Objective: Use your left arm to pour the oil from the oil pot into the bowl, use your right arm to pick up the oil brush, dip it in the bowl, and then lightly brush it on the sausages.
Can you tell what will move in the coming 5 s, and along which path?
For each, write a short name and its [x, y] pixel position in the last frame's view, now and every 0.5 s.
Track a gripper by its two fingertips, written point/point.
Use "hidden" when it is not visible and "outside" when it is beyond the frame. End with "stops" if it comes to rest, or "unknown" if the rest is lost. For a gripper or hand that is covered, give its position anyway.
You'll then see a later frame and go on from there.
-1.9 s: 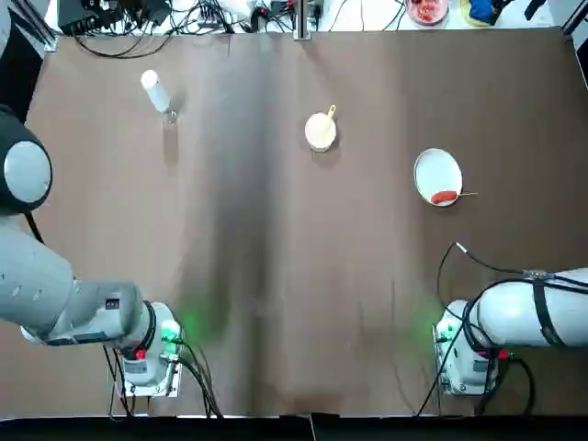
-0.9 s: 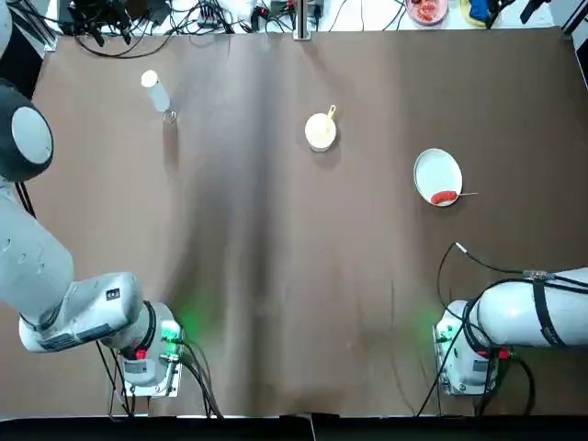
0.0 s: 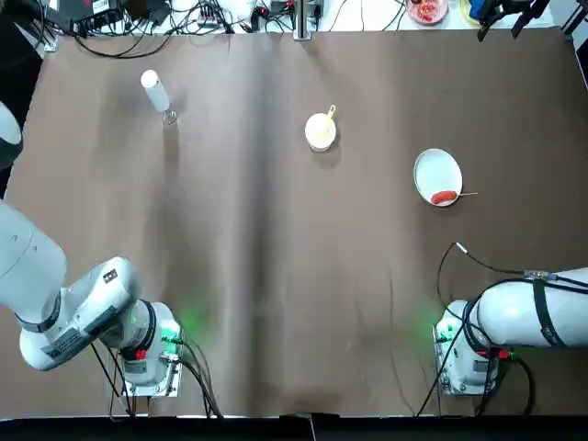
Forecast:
white-capped glass oil bottle: [159, 96] [159, 96] [159, 96] [159, 96] [159, 96] [159, 96] [159, 95] [160, 95] [161, 93] [169, 85] [196, 64]
left gripper: [53, 39]/[62, 25] [95, 57]/[91, 39] [116, 76]/[111, 57] [135, 95]/[130, 76] [153, 111]/[147, 92] [156, 112]/[150, 91] [164, 113]/[158, 92] [170, 114]/[165, 94] [174, 113]/[169, 96] [181, 105]/[177, 93] [205, 86]/[204, 74]

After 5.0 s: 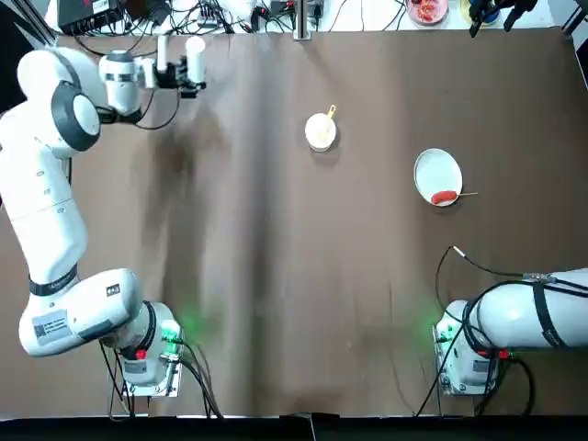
white-capped glass oil bottle: [196, 64] [242, 56] [277, 62] [293, 93] [303, 118] [303, 122] [300, 115] [288, 88] [259, 63] [215, 59] [172, 65]
left gripper: [205, 86]/[204, 74] [247, 81]/[249, 68] [278, 84]/[284, 72] [293, 113]/[296, 100] [302, 136]/[304, 121] [301, 137]/[303, 123] [299, 130]/[300, 117] [286, 108]/[289, 96] [258, 87]/[263, 75] [217, 85]/[220, 73] [181, 91]/[181, 78]
right gripper: [472, 37]/[506, 31] [470, 37]/[504, 31] [445, 47]/[477, 40] [418, 68]/[446, 62] [394, 84]/[420, 82] [376, 91]/[401, 93] [360, 84]/[381, 84] [349, 76]/[367, 75] [344, 71]/[360, 69] [341, 77]/[356, 73] [333, 96]/[346, 93]

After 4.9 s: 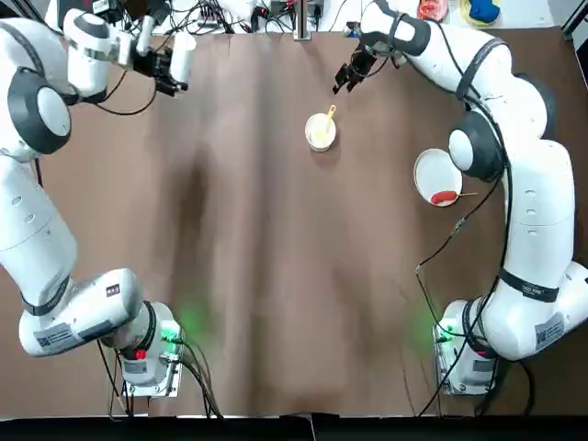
white-capped glass oil bottle: [181, 61] [149, 77] [145, 86] [139, 83] [136, 90] [135, 98] [135, 107] [133, 111] [133, 111] [134, 111] [129, 116]
orange oil brush: [325, 125] [325, 125] [325, 125] [325, 125] [325, 125] [325, 125] [325, 126] [328, 125] [349, 126] [378, 112] [417, 128]
left gripper: [187, 87]/[188, 75] [162, 101]/[161, 87] [160, 108]/[158, 92] [155, 105]/[153, 89] [151, 111]/[149, 96] [150, 119]/[148, 103] [150, 127]/[147, 111] [149, 131]/[145, 116] [149, 131]/[145, 116] [141, 137]/[136, 110] [136, 139]/[131, 110]
right gripper: [334, 94]/[348, 91] [331, 102]/[341, 99] [329, 108]/[337, 105] [330, 111]/[335, 110] [330, 113]/[335, 113] [329, 113]/[334, 114] [329, 114]/[333, 115] [330, 111]/[334, 112] [352, 107]/[356, 108] [382, 90]/[386, 92] [420, 107]/[424, 109]

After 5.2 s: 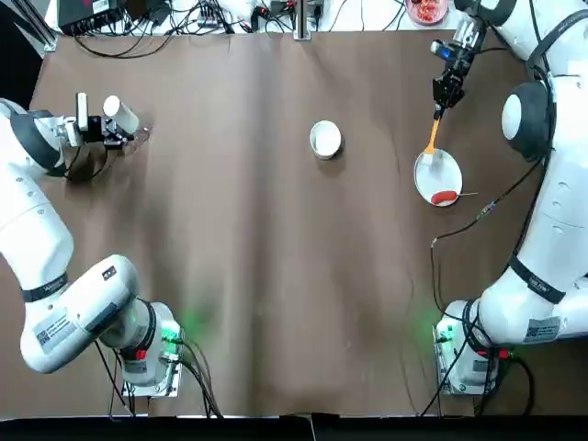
orange oil brush: [433, 138] [443, 160] [447, 173] [455, 161] [456, 159] [447, 168] [433, 171] [419, 170] [379, 140] [343, 123] [331, 128]
left gripper: [136, 139]/[130, 110] [111, 136]/[111, 109] [111, 107]/[114, 84] [136, 78]/[137, 61] [150, 51]/[158, 40] [144, 31]/[166, 25] [128, 29]/[157, 26] [119, 32]/[149, 33] [114, 32]/[145, 34] [106, 30]/[137, 31] [101, 27]/[133, 29]
right gripper: [435, 118]/[439, 119] [445, 140]/[450, 141] [449, 153]/[453, 154] [457, 142]/[461, 143] [455, 138]/[459, 139] [442, 147]/[447, 147] [428, 150]/[432, 150] [416, 149]/[420, 149] [381, 119]/[386, 121] [350, 106]/[354, 109] [339, 113]/[342, 116]

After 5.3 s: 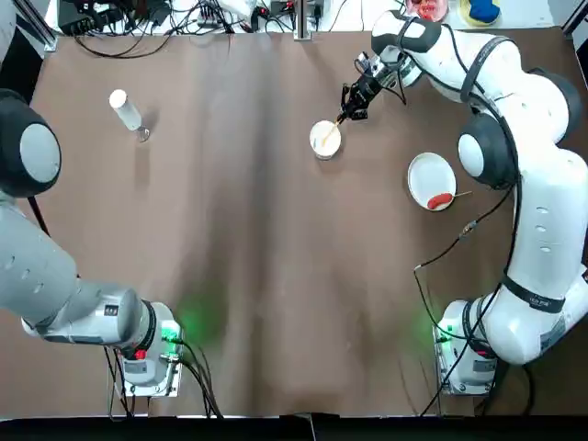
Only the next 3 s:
right gripper: [337, 119]/[341, 122] [338, 117]/[343, 121] [340, 114]/[345, 120] [357, 98]/[363, 103] [389, 68]/[398, 72] [418, 43]/[438, 45] [435, 32]/[463, 32]

